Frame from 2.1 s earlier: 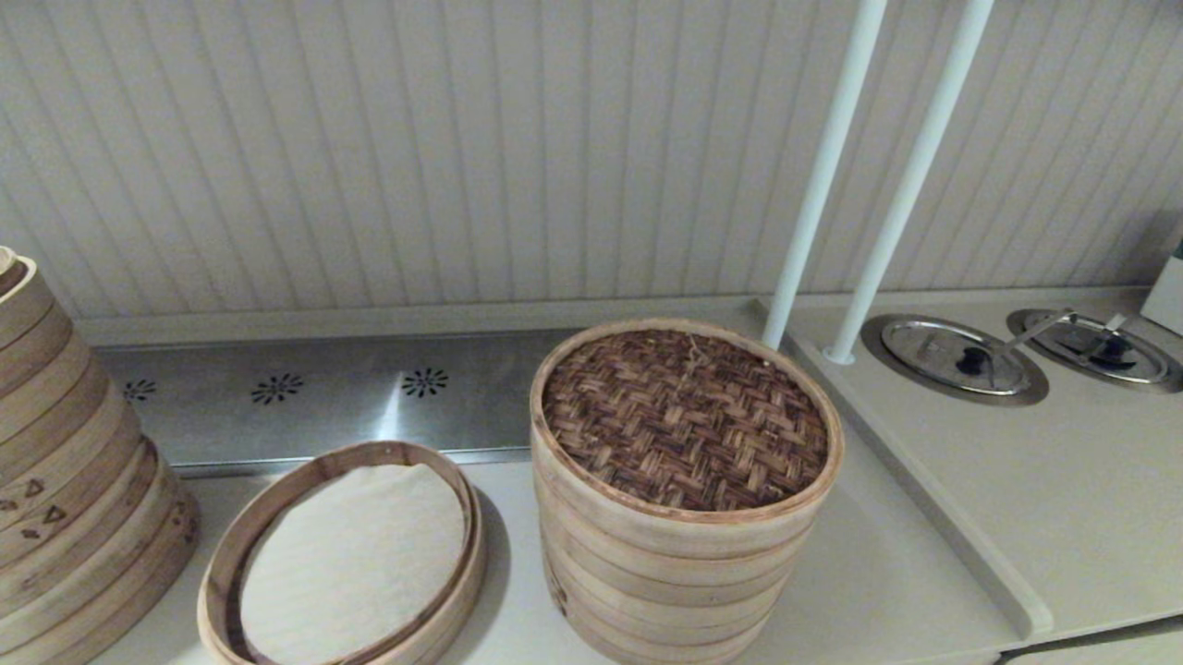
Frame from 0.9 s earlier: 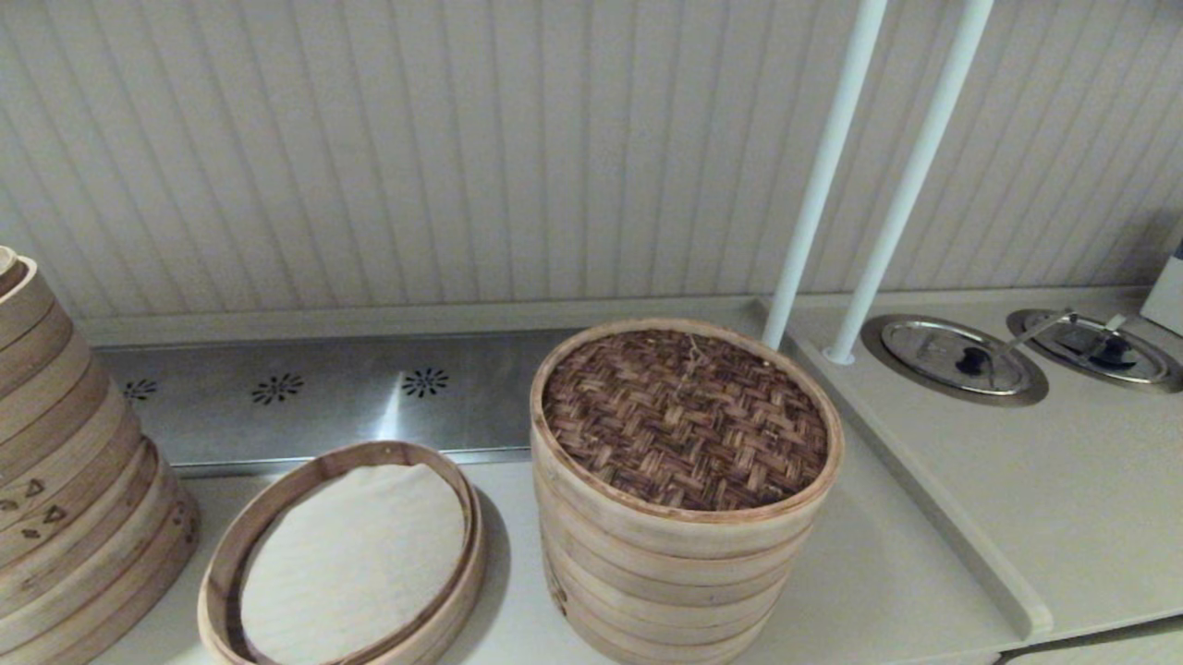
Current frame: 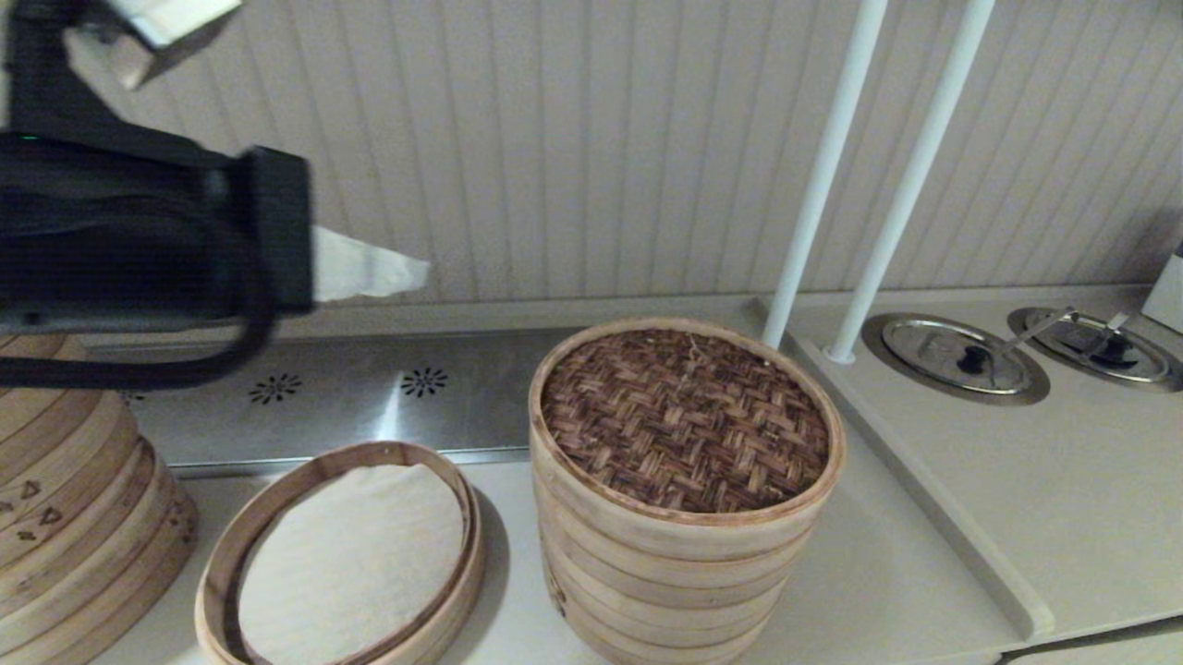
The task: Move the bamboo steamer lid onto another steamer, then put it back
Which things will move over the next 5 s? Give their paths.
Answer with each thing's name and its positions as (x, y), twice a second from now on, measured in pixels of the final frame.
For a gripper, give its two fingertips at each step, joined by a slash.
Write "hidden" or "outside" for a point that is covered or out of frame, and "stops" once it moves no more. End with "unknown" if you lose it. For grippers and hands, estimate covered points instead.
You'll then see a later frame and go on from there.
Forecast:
woven bamboo steamer lid: (686, 432) (686, 432) (686, 432) (686, 432) (686, 432) (686, 432) (687, 431) (687, 419) (674, 388) (614, 356) (495, 355)
robot's left gripper: (414, 270)/(416, 270) (659, 334)/(662, 334) (684, 347)/(743, 358) (654, 354)/(749, 372) (642, 352)/(749, 370) (670, 362)/(720, 372) (686, 364)/(688, 364) (680, 334)/(682, 334) (679, 312)/(682, 312) (621, 264)/(623, 264) (505, 276)/(507, 276)

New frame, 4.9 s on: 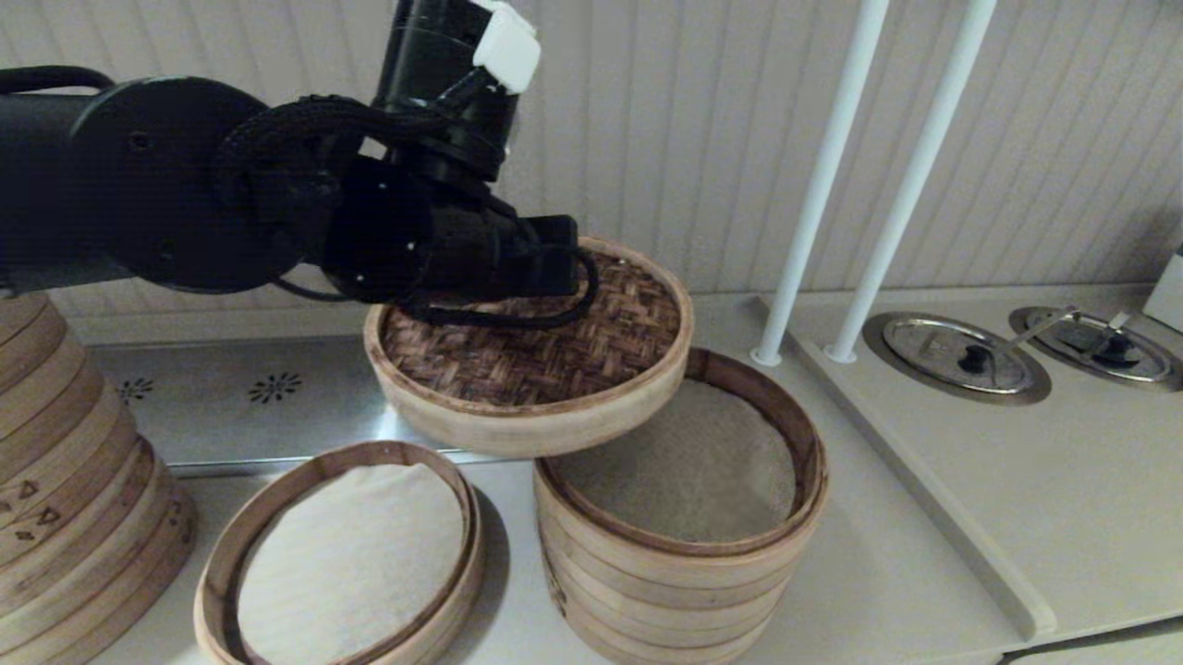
woven bamboo steamer lid: (529, 342) (402, 390) (312, 456) (326, 506) (335, 526) (330, 531) (334, 524) (337, 512) (339, 513) (341, 515) (339, 524)
robot's left gripper: (538, 262)/(540, 262) (414, 304)/(417, 304) (334, 363)/(336, 363) (339, 422)/(341, 422) (346, 444)/(348, 444) (343, 453)/(345, 453) (350, 448)/(352, 447) (345, 440)/(347, 440) (328, 469)/(330, 469) (345, 444)/(347, 444) (353, 454)/(355, 454)

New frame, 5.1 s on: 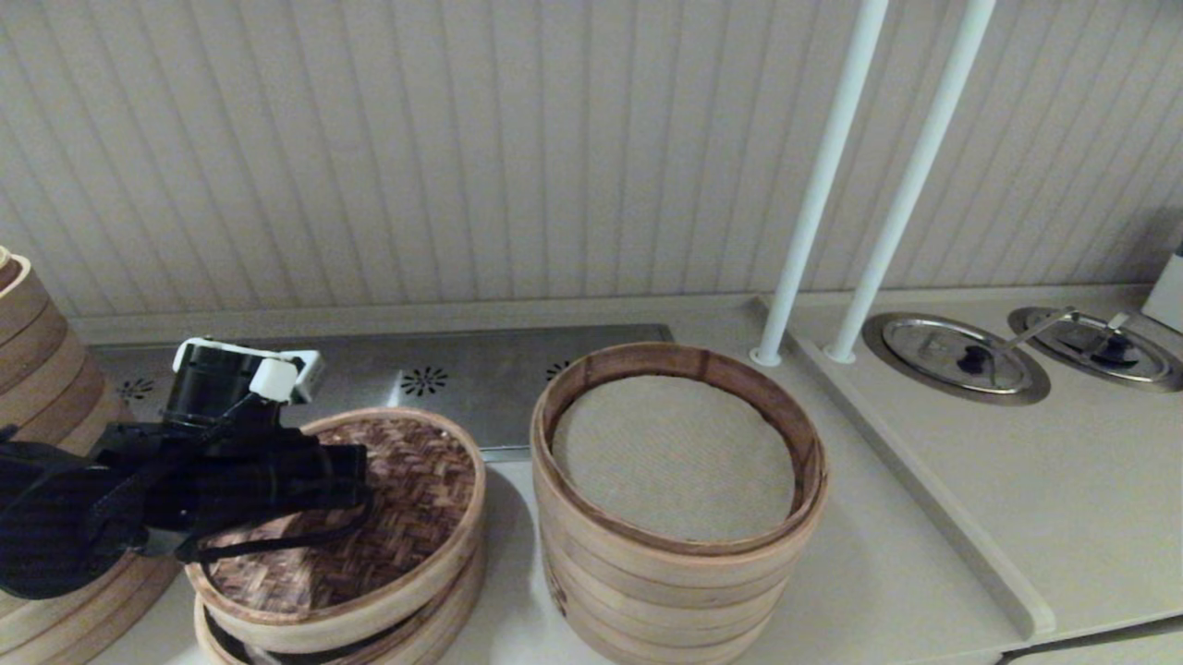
woven bamboo steamer lid: (336, 530) (332, 544) (325, 559) (325, 556) (327, 542) (317, 548) (309, 576) (312, 578) (316, 573) (321, 565) (325, 557)
shallow bamboo steamer with white liner: (342, 571) (342, 571) (334, 582) (329, 591) (329, 591) (329, 591) (329, 591) (329, 591) (330, 589) (333, 584) (336, 577)
robot's left gripper: (352, 461)/(353, 461) (342, 497)/(344, 497) (332, 514)/(334, 514) (332, 504)/(333, 504) (347, 458)/(349, 458) (327, 472)/(329, 472) (321, 509)/(323, 509) (330, 514)/(332, 514) (336, 511)/(338, 511) (342, 498)/(344, 498) (340, 487)/(341, 486)

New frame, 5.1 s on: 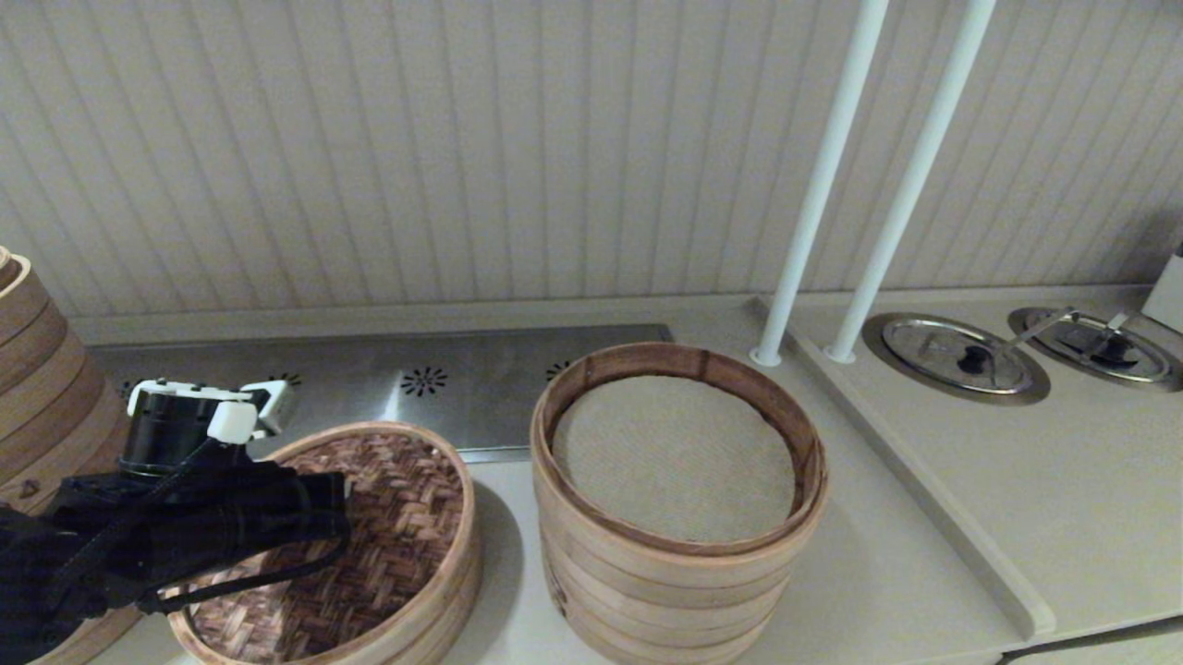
robot's left gripper: (339, 486)/(341, 486) (339, 488)/(341, 487) (297, 463)/(356, 457) (231, 457)/(235, 457) (69, 574)/(71, 574) outside outside outside outside outside outside

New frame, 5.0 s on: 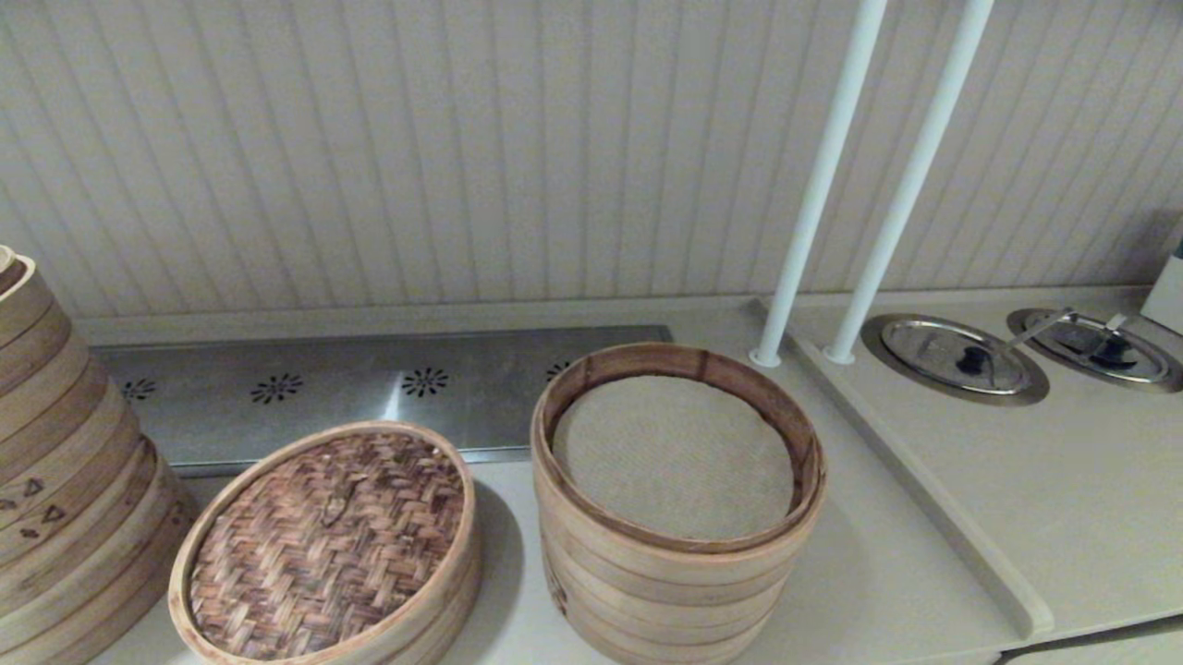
robot's left gripper: outside (17, 614)/(20, 614) (178, 530)/(180, 530) (268, 515)/(297, 521) (293, 491)/(358, 500) (292, 487)/(371, 497) (289, 482)/(374, 493) (299, 486)/(387, 502) (305, 485)/(368, 495) (334, 488)/(337, 489) (335, 487)/(337, 487)

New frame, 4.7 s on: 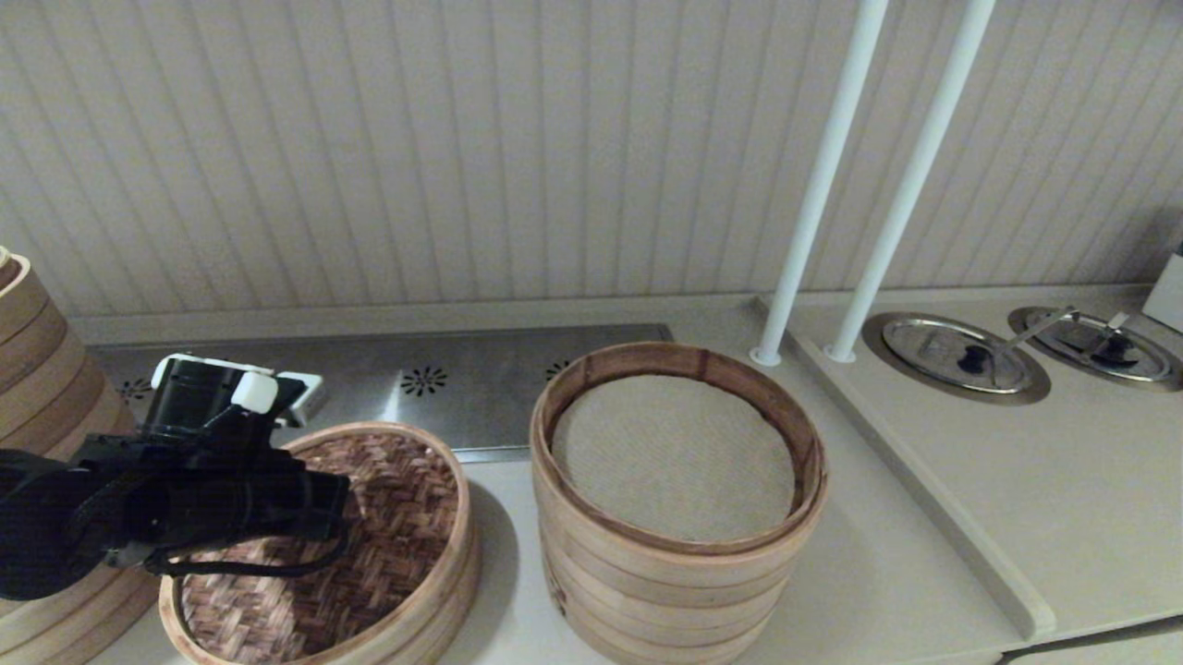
woven bamboo steamer lid: (318, 560) (317, 550) (316, 541) (313, 543) (307, 552) (302, 561) (291, 549) (268, 527) (299, 484) (400, 418) (473, 373)
robot's left gripper: (334, 489)/(336, 489) (337, 478)/(339, 478) (337, 463)/(339, 463) (338, 463)/(340, 463) (329, 481)/(331, 482) (313, 486)/(315, 487) (304, 467)/(307, 467) (286, 419)/(288, 420) (309, 335)/(310, 335) (403, 271)/(405, 272) (547, 250)/(550, 250)

